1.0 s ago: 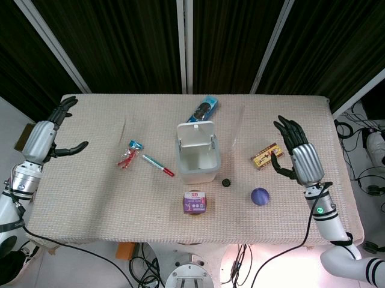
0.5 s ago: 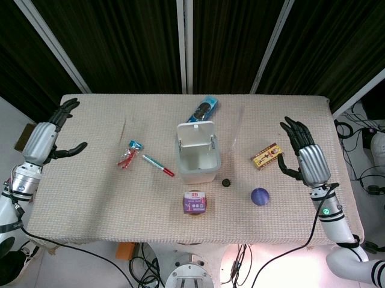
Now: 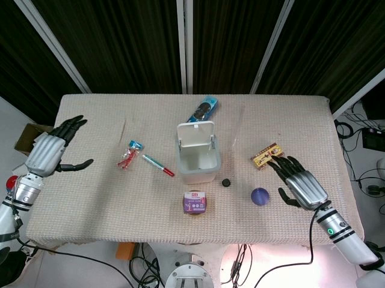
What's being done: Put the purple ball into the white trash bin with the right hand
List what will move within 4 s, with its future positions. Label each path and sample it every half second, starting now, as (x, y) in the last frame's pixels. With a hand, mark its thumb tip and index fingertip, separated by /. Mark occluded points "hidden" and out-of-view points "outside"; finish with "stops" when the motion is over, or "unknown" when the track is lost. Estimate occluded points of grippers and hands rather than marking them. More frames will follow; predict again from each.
purple ball: (260, 196) (260, 196) (260, 197) (259, 197) (254, 186) (233, 165) (205, 158) (193, 167) (197, 171)
left robot hand: (93, 160)/(87, 121) (97, 170)/(91, 132) (94, 172)/(88, 134) (92, 173)/(85, 135) (89, 172)/(82, 134) (84, 171)/(76, 132) (79, 170)/(70, 132) (78, 171)/(68, 133) (77, 174)/(67, 136)
right robot hand: (280, 188)/(268, 163) (276, 209)/(263, 184) (266, 207)/(253, 185) (262, 206)/(251, 188) (257, 195)/(247, 175) (237, 175)/(226, 153) (217, 166)/(205, 141) (233, 178)/(221, 144) (259, 192)/(248, 152)

